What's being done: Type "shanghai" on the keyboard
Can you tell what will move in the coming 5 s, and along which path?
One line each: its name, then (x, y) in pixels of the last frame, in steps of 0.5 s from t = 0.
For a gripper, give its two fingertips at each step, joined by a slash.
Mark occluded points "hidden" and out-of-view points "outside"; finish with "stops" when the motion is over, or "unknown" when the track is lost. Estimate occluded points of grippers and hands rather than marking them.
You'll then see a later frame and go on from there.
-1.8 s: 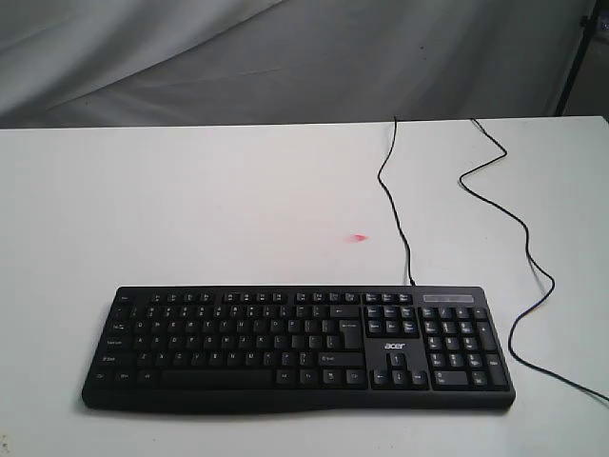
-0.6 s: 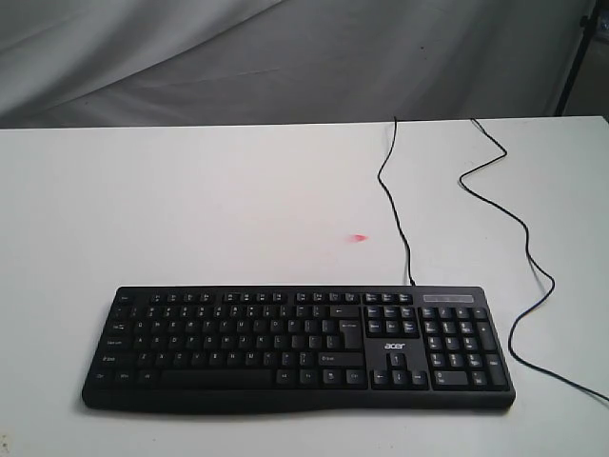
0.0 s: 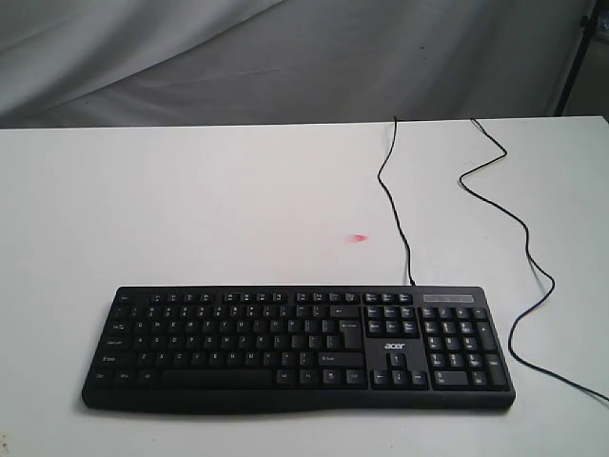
robot's right gripper: outside outside outside outside outside outside outside (406, 29)/(406, 29) (233, 194)/(233, 194) (119, 314)/(119, 314) (123, 329)/(123, 329)

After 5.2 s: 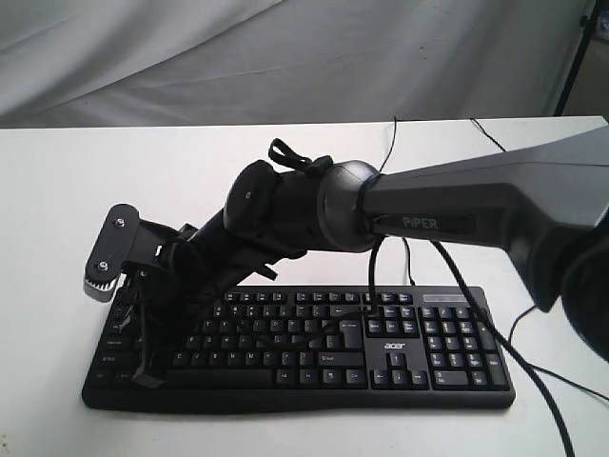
robot's right gripper: (128, 333)/(128, 333) (141, 339)/(141, 339) (143, 336)/(143, 336) (147, 337)/(147, 337) (147, 337)/(147, 337) (147, 337)/(147, 337) (149, 342)/(149, 342) (149, 341)/(149, 341) (141, 329)/(141, 329) (174, 332)/(174, 332) (217, 319)/(217, 319)

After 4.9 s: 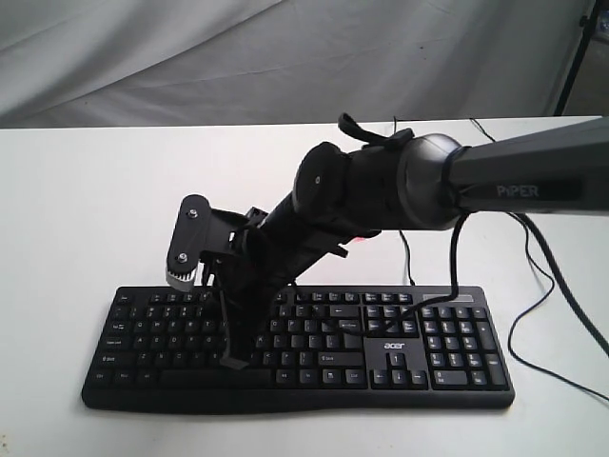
robot's right gripper: (209, 315)/(209, 315) (219, 322)/(219, 322) (216, 326)/(216, 326) (217, 338)/(217, 338) (217, 338)/(217, 338) (217, 344)/(217, 344) (217, 338)/(217, 338) (195, 325)/(195, 325) (137, 339)/(137, 339) (119, 334)/(119, 334) (127, 343)/(127, 343)

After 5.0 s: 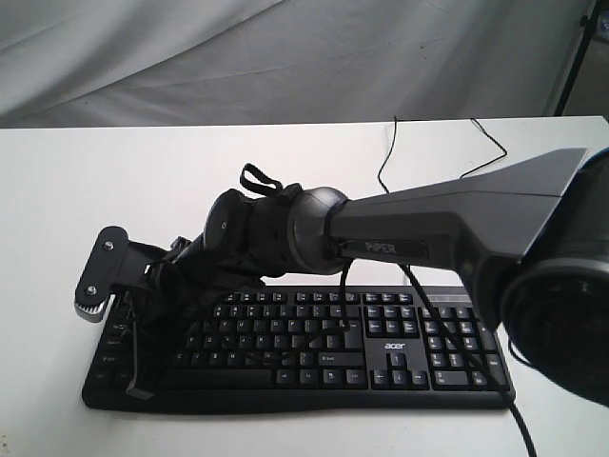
robot's right gripper: (127, 343)/(127, 343) (129, 345)/(129, 345) (122, 334)/(122, 334) (141, 326)/(141, 326) (210, 329)/(210, 329) (227, 351)/(227, 351) (223, 353)/(223, 353) (224, 356)/(224, 356) (225, 362)/(225, 362) (219, 345)/(219, 345) (215, 341)/(215, 341)

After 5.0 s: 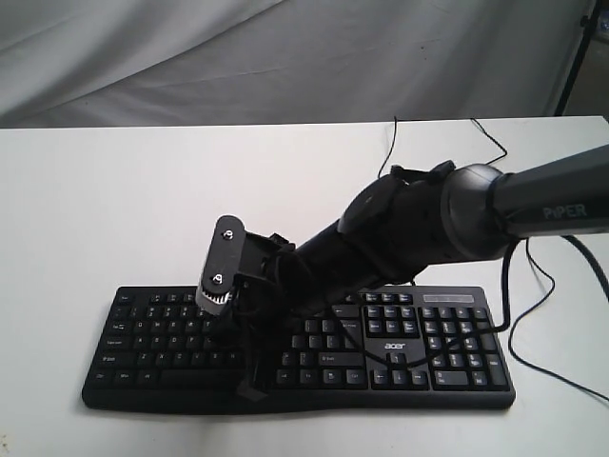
robot's right gripper: (215, 341)/(215, 341) (202, 333)/(202, 333) (205, 325)/(205, 325) (200, 329)/(200, 329) (200, 329)/(200, 329) (200, 339)/(200, 339) (202, 343)/(202, 343) (198, 326)/(198, 326) (214, 328)/(214, 328) (216, 331)/(216, 331) (217, 336)/(217, 336)

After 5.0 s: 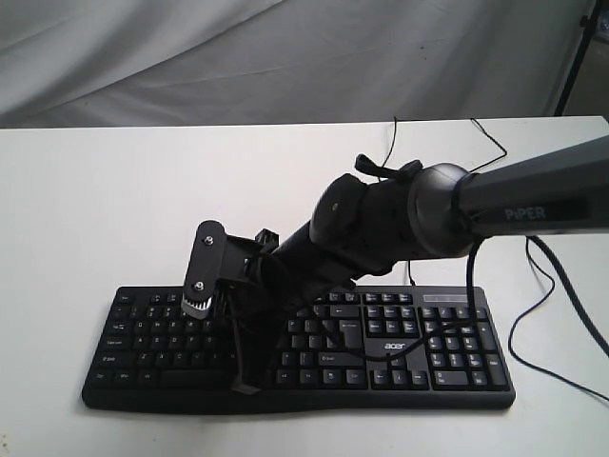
robot's right gripper: (217, 336)/(217, 336) (217, 337)/(217, 337) (219, 346)/(219, 346) (213, 328)/(213, 328) (213, 329)/(213, 329) (186, 341)/(186, 341) (124, 334)/(124, 334) (129, 335)/(129, 335) (128, 336)/(128, 336) (127, 341)/(127, 341) (129, 344)/(129, 344)

